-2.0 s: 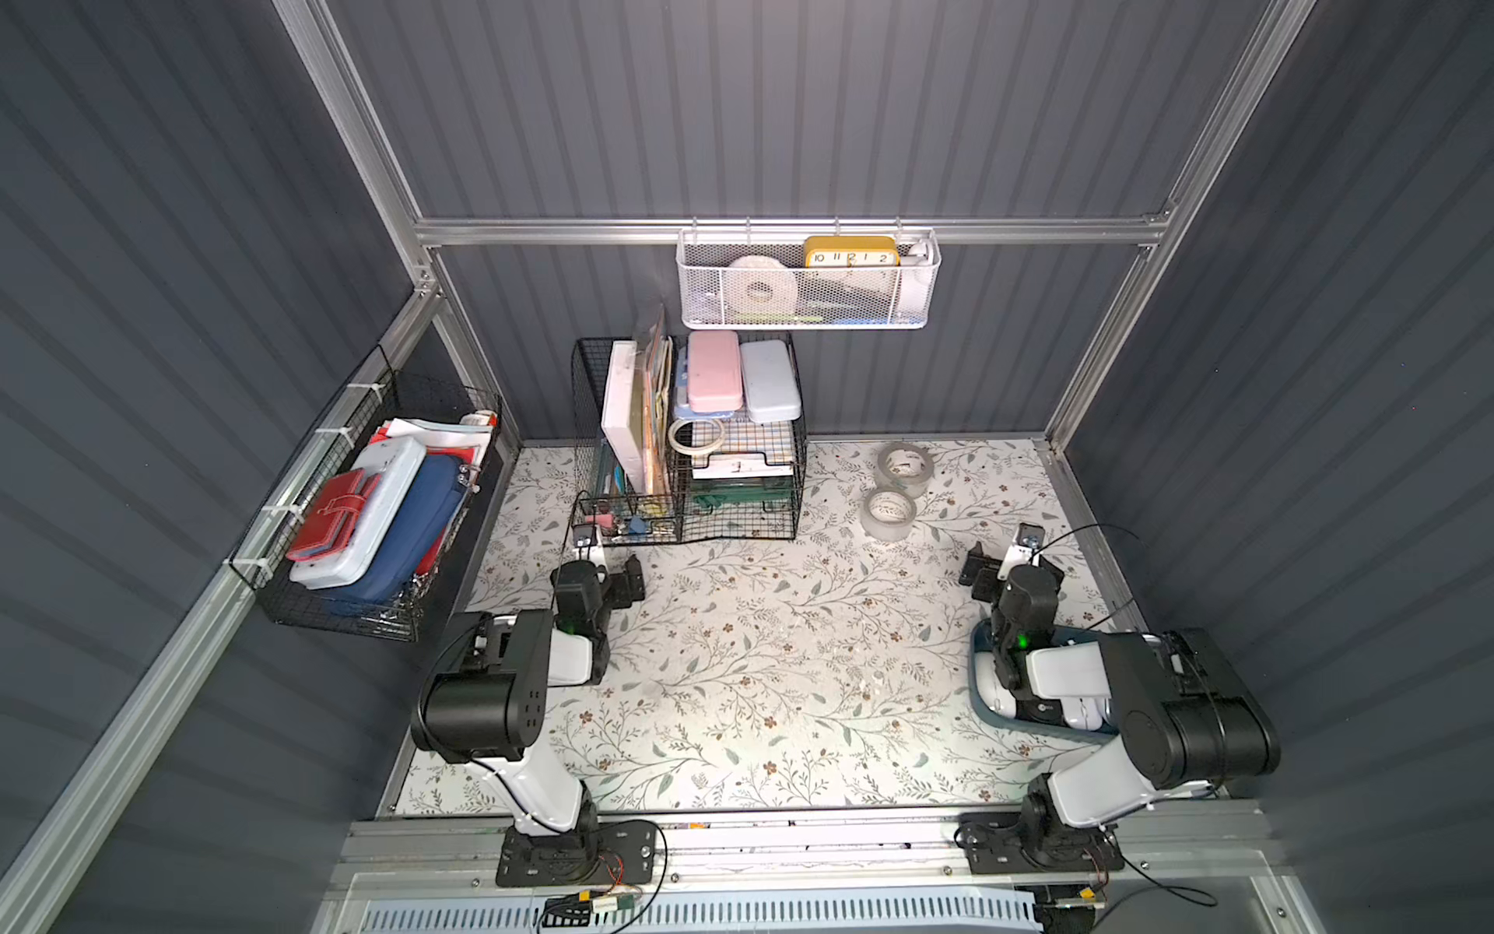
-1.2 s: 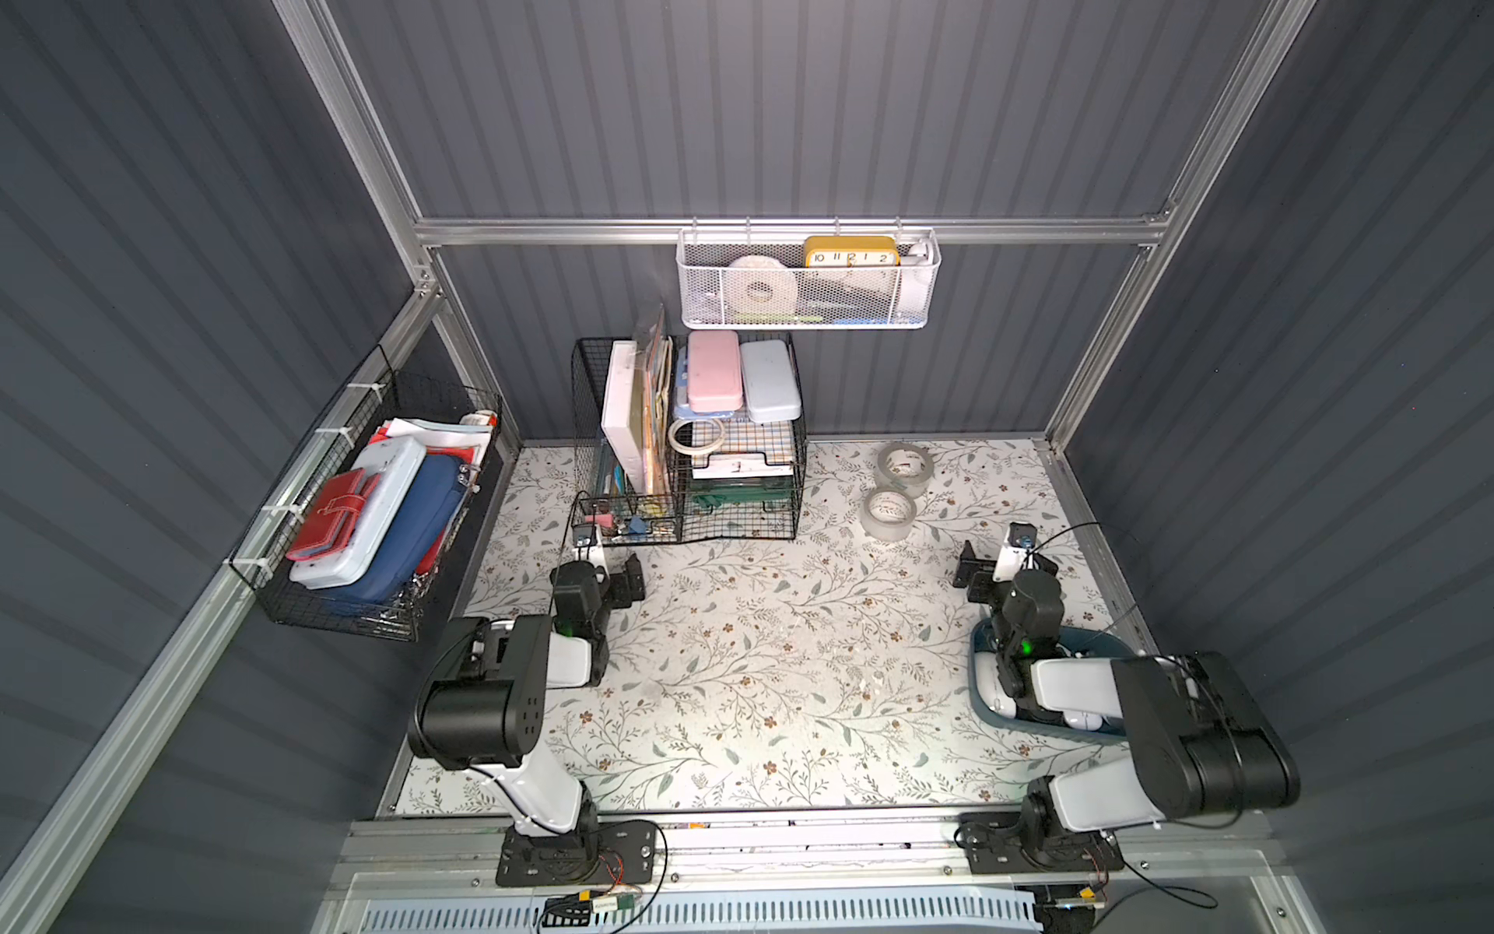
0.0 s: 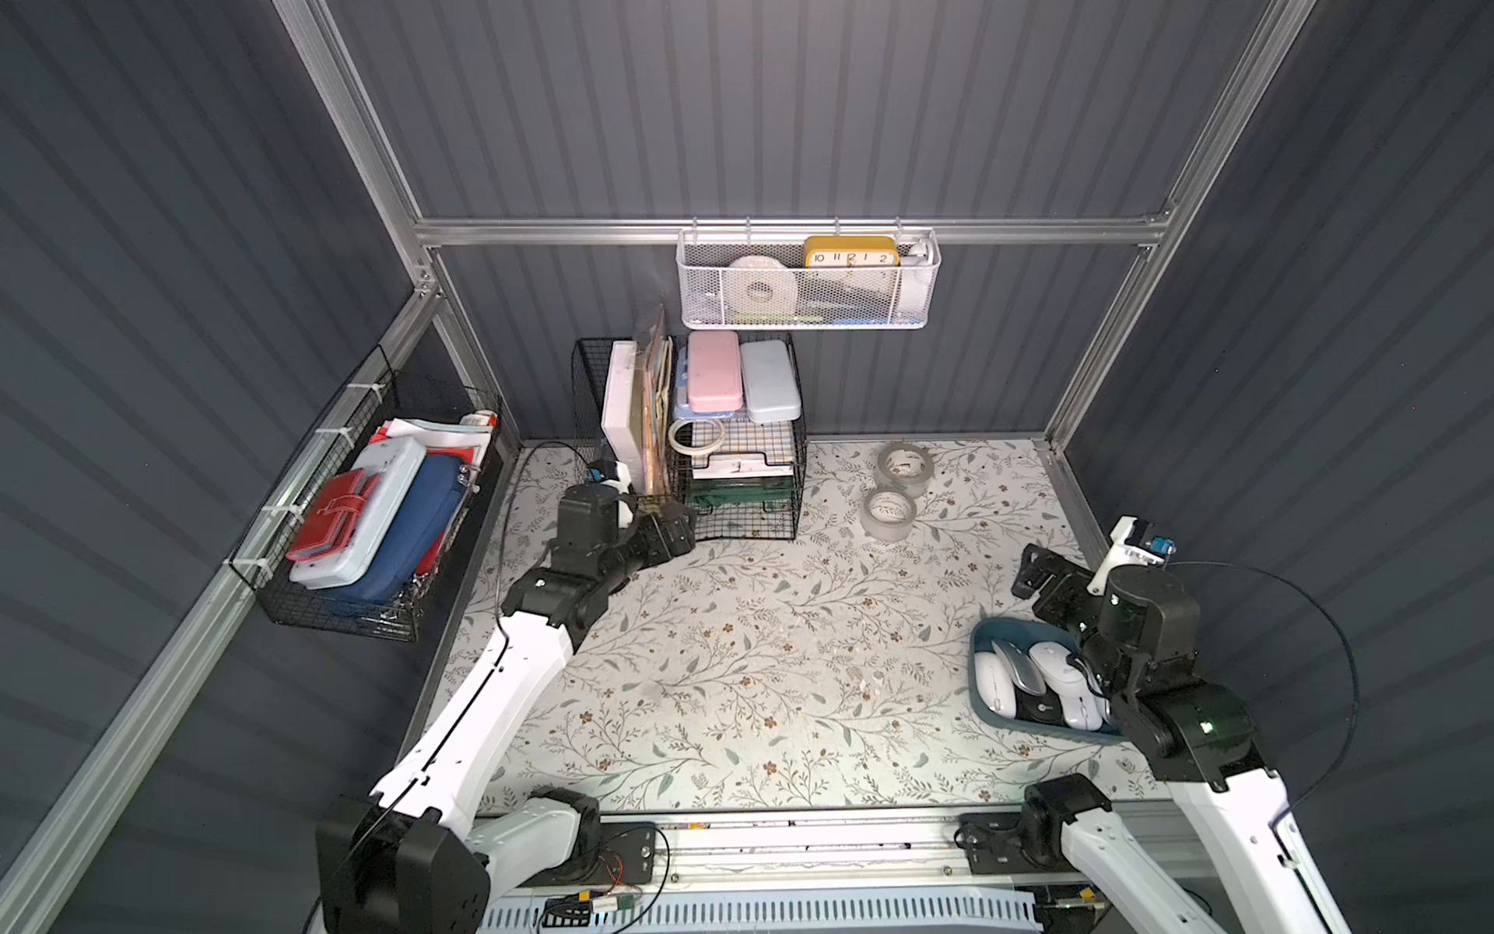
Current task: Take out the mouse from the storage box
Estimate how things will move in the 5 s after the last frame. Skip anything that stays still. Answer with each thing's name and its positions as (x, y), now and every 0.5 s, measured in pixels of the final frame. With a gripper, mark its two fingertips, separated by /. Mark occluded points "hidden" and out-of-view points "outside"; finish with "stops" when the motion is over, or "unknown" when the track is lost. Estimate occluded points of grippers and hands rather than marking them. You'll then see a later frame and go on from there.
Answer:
teal storage box: (1060, 679) (1060, 679) (1060, 679) (1060, 679) (1017, 676) (939, 662) (882, 629) (825, 593) stops
silver mouse: (1020, 668) (1020, 668) (1020, 668) (1020, 668) (980, 661) (909, 641) (854, 612) (795, 586) stops
rounded white mouse: (1060, 670) (1060, 670) (1060, 670) (1060, 670) (1021, 666) (951, 652) (893, 620) (833, 586) stops
silver mouse: (1099, 684) (1099, 684) (1099, 684) (1099, 684) (1060, 686) (988, 682) (929, 642) (870, 595) stops
flat white mouse: (1079, 698) (1079, 698) (1079, 698) (1079, 698) (1036, 696) (958, 685) (902, 648) (849, 604) stops
black mouse: (1036, 700) (1036, 700) (1036, 700) (1036, 700) (994, 693) (917, 674) (865, 643) (811, 609) stops
small white mouse: (994, 684) (994, 684) (994, 684) (994, 684) (955, 675) (880, 651) (827, 625) (774, 602) stops
robot's left gripper: (638, 527)/(692, 513) (823, 592)/(880, 597) (924, 638)/(980, 655) (936, 646)/(983, 663) (914, 646)/(952, 659) (842, 619)/(868, 622) (804, 600)/(814, 600) (738, 584)/(752, 583) (722, 571)/(757, 567) (616, 590)/(677, 579) (576, 604)/(643, 585)
robot's right gripper: (1026, 548)/(1091, 578) (1062, 553)/(1134, 587) (1121, 567)/(1195, 608) (1120, 581)/(1197, 623) (1117, 584)/(1194, 625) (1112, 585)/(1189, 625) (1106, 585)/(1182, 625) (1067, 581)/(1137, 615) (940, 584)/(1004, 600) (817, 579)/(875, 579) (773, 584)/(824, 582)

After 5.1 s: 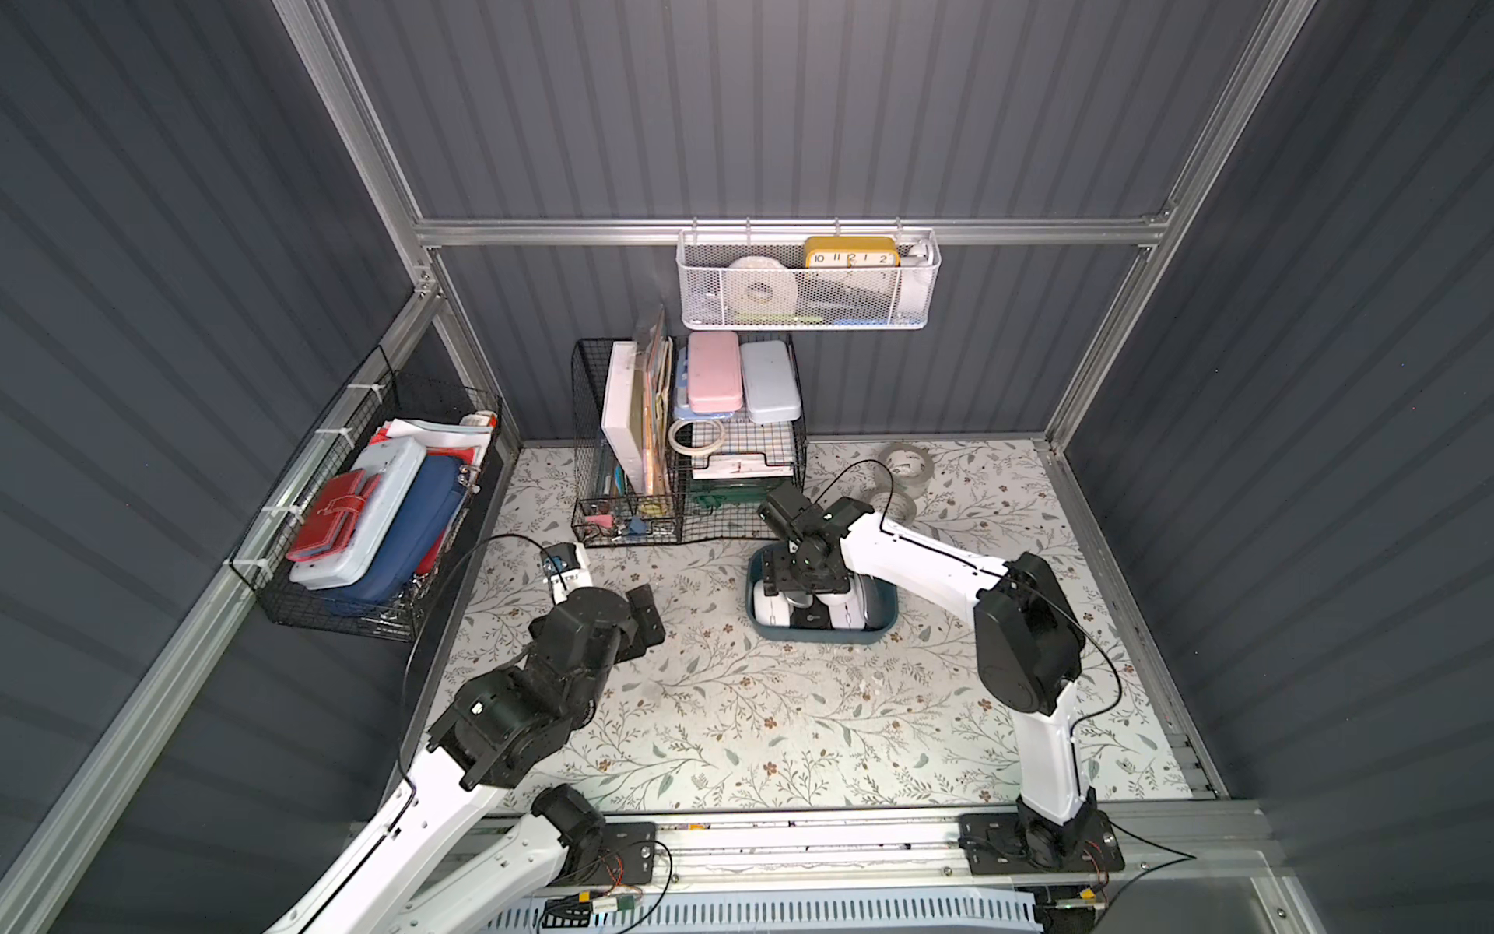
silver mouse: (791, 586) (791, 586) (791, 586) (792, 586) (795, 584) (798, 577) hidden hidden (749, 700) stops
robot's left gripper: (578, 604)/(645, 585) (576, 607)/(644, 587) (577, 607)/(646, 587) (578, 607)/(646, 587) (579, 607)/(647, 587) (578, 607)/(646, 587) (559, 613)/(625, 584) (544, 624)/(610, 591) (541, 629)/(606, 595) (554, 623)/(620, 592) (613, 611)/(677, 591)
robot's right gripper: (771, 585)/(821, 584) (769, 588)/(814, 592) (769, 582)/(809, 590) (770, 582)/(807, 589) (773, 582)/(805, 587) (768, 588)/(804, 585) (741, 684)/(776, 666) (736, 710)/(769, 691) (731, 714)/(770, 691) (743, 666)/(791, 644) (817, 620)/(867, 610)

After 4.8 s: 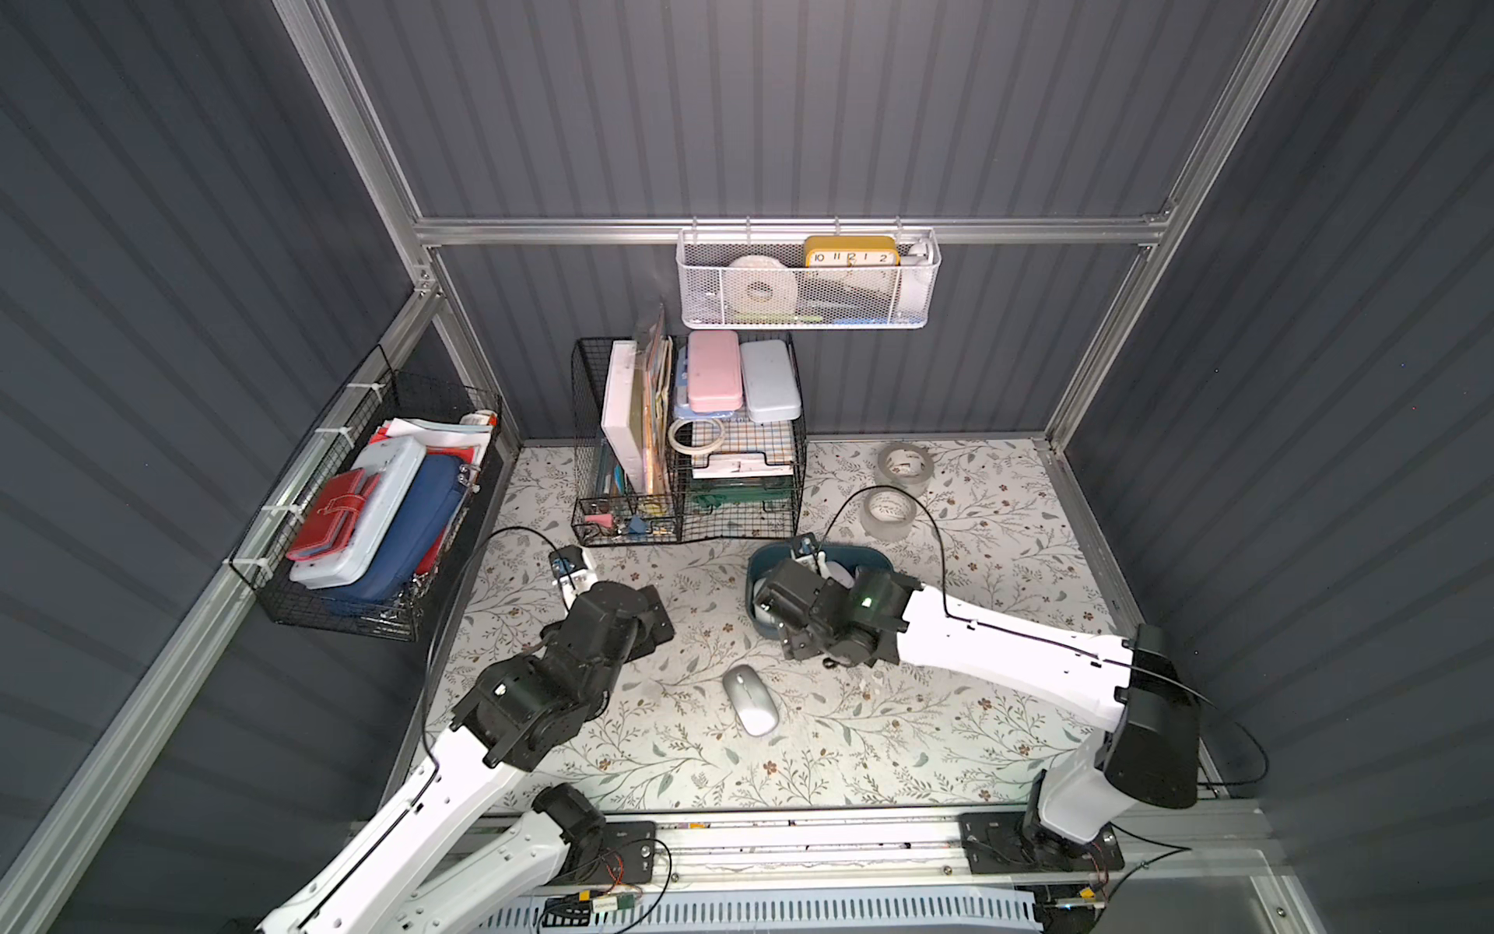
robot's left gripper: (587, 614)/(653, 590) (638, 608)/(700, 591) (674, 607)/(733, 595) (675, 606)/(733, 596) (671, 606)/(730, 596) (669, 608)/(728, 598) (669, 610)/(727, 599) (668, 611)/(727, 600) stops
robot's right gripper: (790, 627)/(839, 612) (836, 602)/(887, 597) (822, 572)/(870, 559) (807, 582)/(853, 561) (811, 597)/(850, 577) (813, 594)/(844, 580) (830, 576)/(866, 565) (832, 646)/(871, 632) (798, 700)/(835, 685) (790, 708)/(827, 693) (786, 704)/(829, 688)

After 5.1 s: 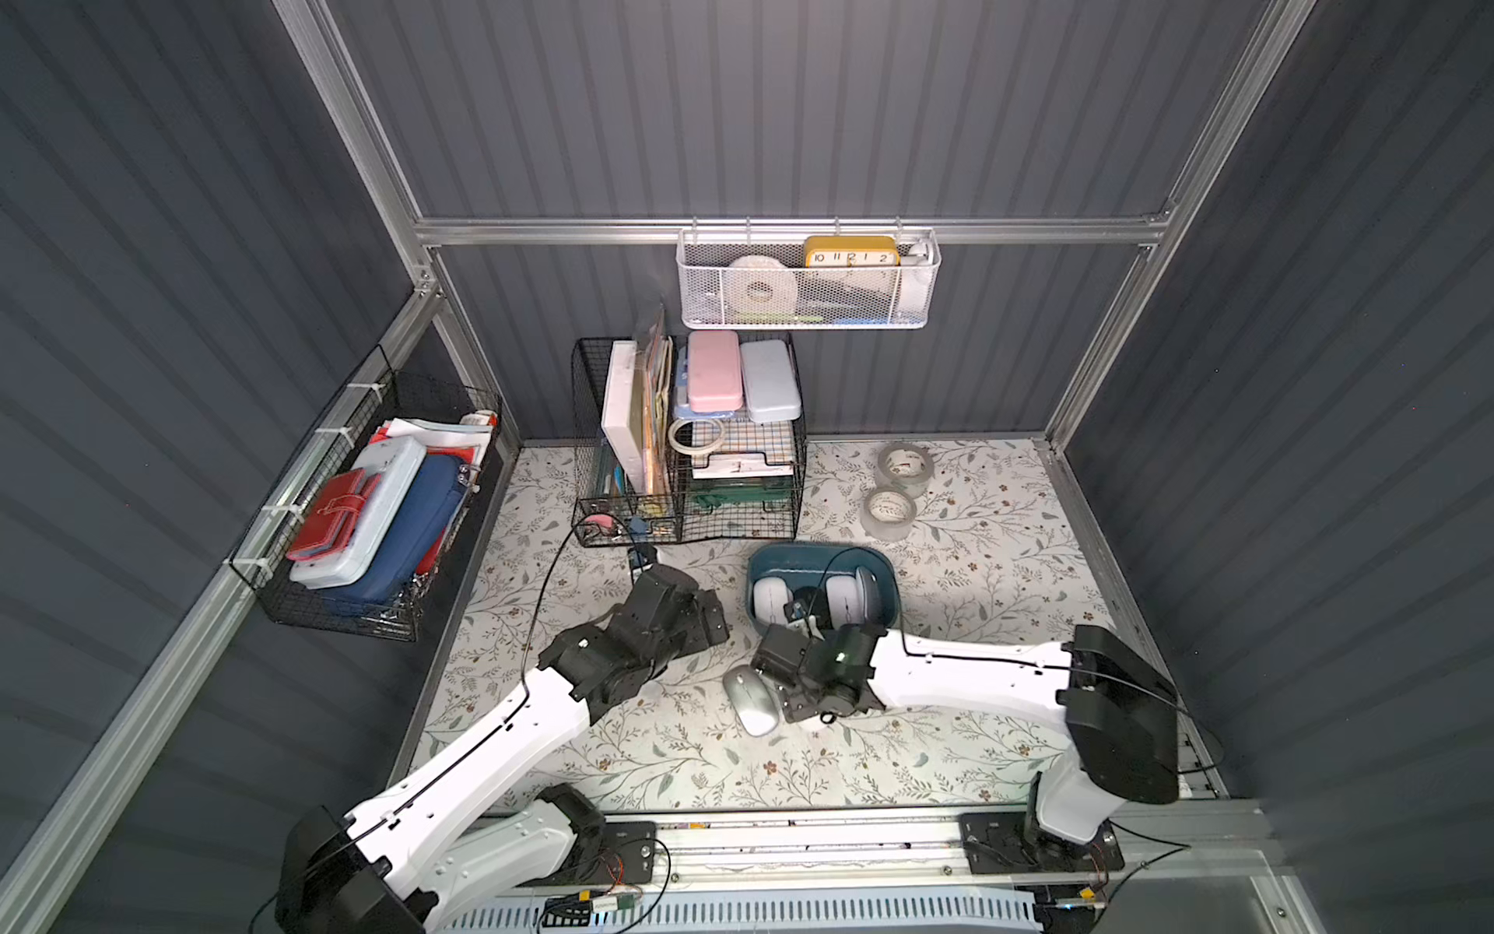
silver mouse: (866, 595) (866, 595) (866, 595) (866, 595) (866, 595) (866, 595) (865, 591) (809, 589) (721, 600) (710, 616) (722, 613)
robot's left gripper: (658, 619)/(717, 603) (734, 579)/(793, 577) (826, 582)/(872, 585) (849, 583)/(878, 584) (857, 591)/(879, 591) (865, 589)/(882, 589) (864, 585)/(878, 584) (798, 568)/(811, 565) (708, 590)/(719, 584) (698, 614)/(707, 606) (713, 609)/(720, 602)
robot's right gripper: (791, 693)/(835, 677) (900, 617)/(960, 618) (935, 625)/(999, 633) (936, 628)/(1000, 637) (940, 632)/(1004, 642) (939, 638)/(1003, 647) (939, 639)/(1002, 649) (936, 640)/(999, 650) (921, 639)/(983, 647) (908, 638)/(968, 645) (900, 636)/(961, 642)

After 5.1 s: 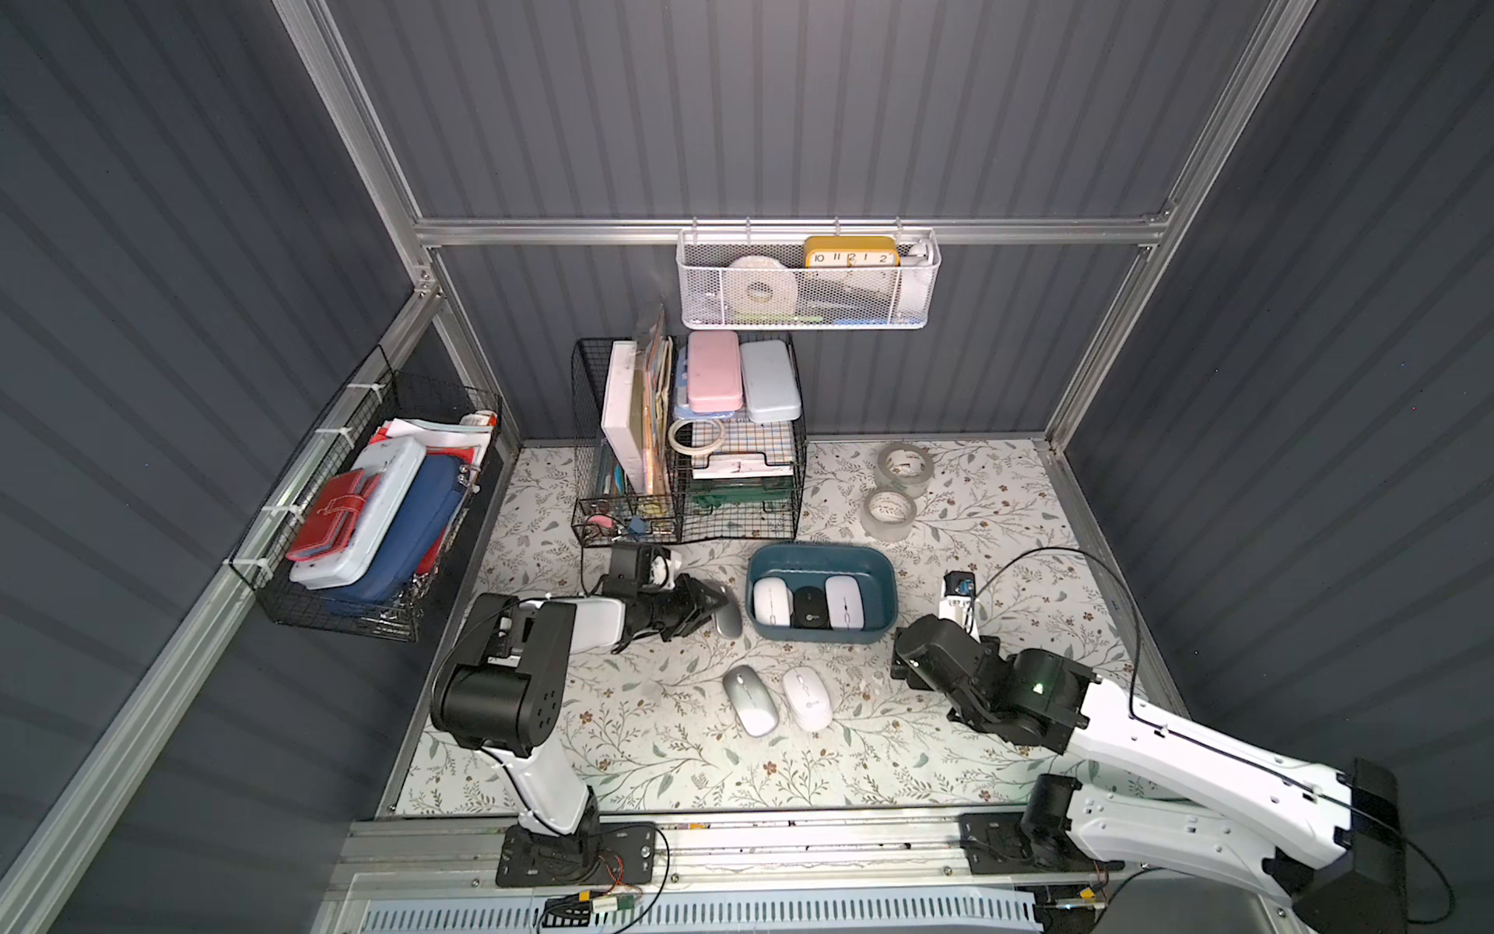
flat white mouse: (845, 602) (845, 602) (845, 602) (845, 602) (845, 602) (846, 602) (850, 602) (865, 601) (903, 597) (947, 588) (942, 586)
robot's left gripper: (714, 608)/(723, 600) (701, 618)/(720, 603) (646, 605)/(690, 581) (625, 630)/(672, 606) stops
robot's right gripper: (897, 636)/(958, 641) (894, 633)/(955, 638) (858, 616)/(920, 617) (786, 591)/(839, 584) (818, 591)/(866, 589) (827, 594)/(874, 594) (830, 606)/(874, 607) (833, 593)/(869, 595) (872, 580)/(911, 583) (941, 570)/(982, 577) (924, 574)/(959, 580)

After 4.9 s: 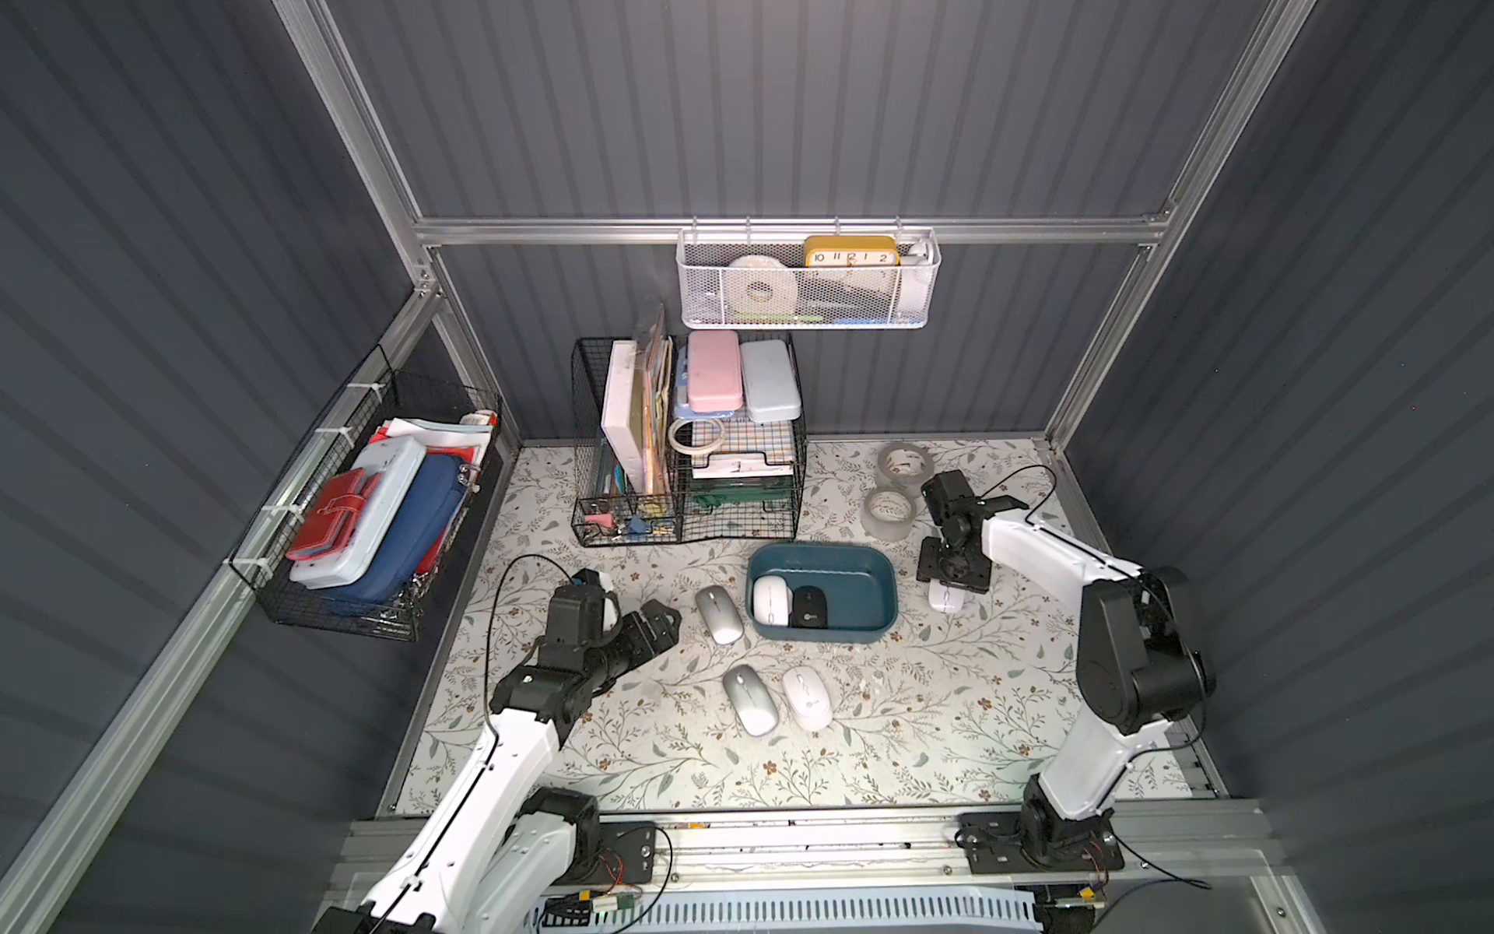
robot's left gripper: (627, 638)/(674, 614) (630, 641)/(677, 616) (631, 637)/(678, 612) (633, 633)/(681, 610) (683, 612)/(731, 599) (701, 611)/(748, 598) (715, 614)/(760, 602) (725, 619)/(771, 609) stops
robot's right gripper: (928, 577)/(964, 583) (912, 576)/(947, 583) (906, 576)/(947, 585) (907, 557)/(955, 564) (831, 584)/(881, 583) (796, 604)/(843, 600) (791, 612)/(838, 607) (818, 600)/(863, 602) (807, 609)/(855, 613) (808, 606)/(844, 609) (809, 597)/(844, 600)

